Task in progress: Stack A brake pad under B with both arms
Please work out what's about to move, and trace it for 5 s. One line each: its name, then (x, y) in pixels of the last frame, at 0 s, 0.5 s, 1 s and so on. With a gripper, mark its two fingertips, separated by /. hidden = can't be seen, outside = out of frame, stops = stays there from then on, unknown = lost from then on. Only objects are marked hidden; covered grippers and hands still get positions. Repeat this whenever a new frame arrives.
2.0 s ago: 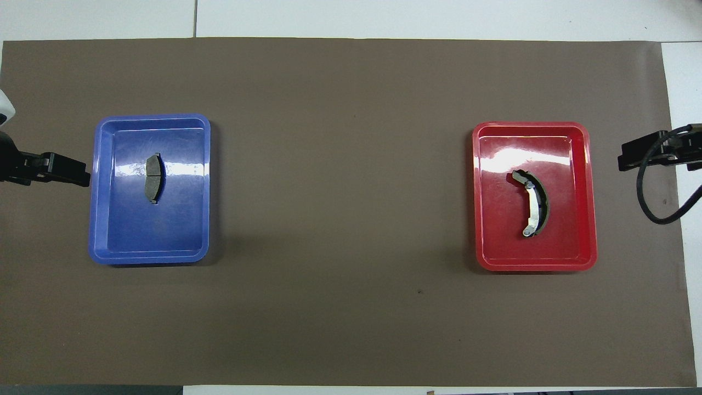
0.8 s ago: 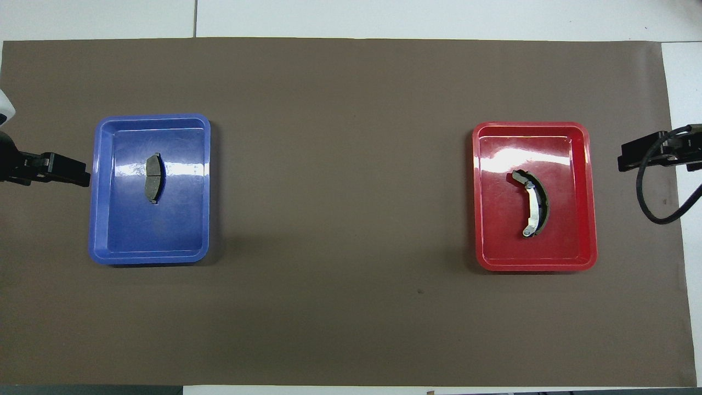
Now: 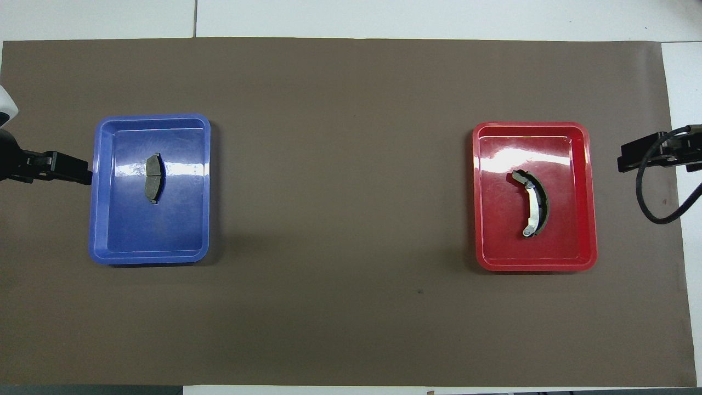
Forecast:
small flat grey brake pad: (154, 179) (154, 179) (154, 179) (154, 179) (154, 178) (174, 170) (283, 190) (334, 207) (342, 208) stops
long curved brake shoe: (532, 202) (532, 202) (532, 202) (532, 202) (532, 202) (532, 202) (532, 202) (532, 202) (521, 197) (484, 187) (390, 190)
robot's left gripper: (85, 177)/(29, 176) (113, 167)/(62, 165) (158, 166)/(117, 165) (173, 174)/(141, 173) (160, 175)/(144, 175) (174, 160)/(158, 158) (292, 182)/(276, 180) (346, 205)/(331, 204) (353, 198)/(325, 198) (284, 157)/(245, 154) (179, 139)/(135, 131)
robot's right gripper: (689, 163)/(624, 164) (689, 163)/(624, 164) (675, 161)/(613, 162) (602, 180)/(554, 183) (563, 185)/(523, 192) (558, 193)/(521, 199) (554, 194)/(521, 200) (544, 196)/(527, 199) (545, 191)/(528, 194) (494, 183)/(475, 184) (407, 189)/(388, 189)

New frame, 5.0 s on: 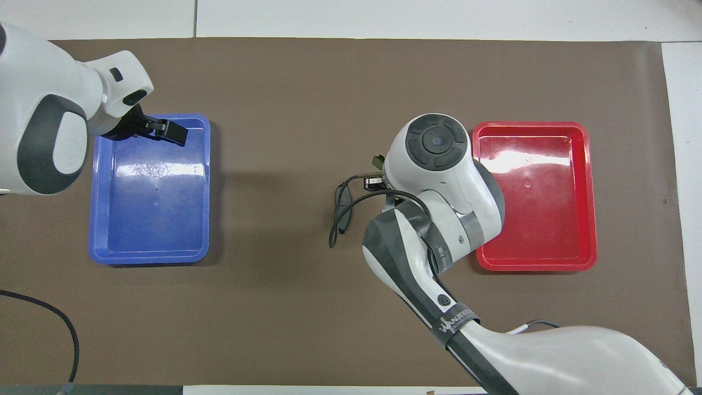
long curved brake shoe: (387, 190) hidden hidden hidden hidden hidden (342, 212) stops
robot's left gripper: (177, 138)/(133, 130) (95, 149)/(44, 137) (66, 176)/(11, 166) (70, 178)/(15, 170) stops
robot's right gripper: (405, 189)/(386, 189) (365, 192)/(347, 192) (361, 201)/(344, 202) (360, 201)/(343, 202) (358, 206)/(341, 207) (369, 204)/(331, 206) (417, 169)/(374, 166) (554, 128)/(505, 119) (649, 154)/(588, 146) (677, 170)/(611, 168) (683, 172)/(616, 169)

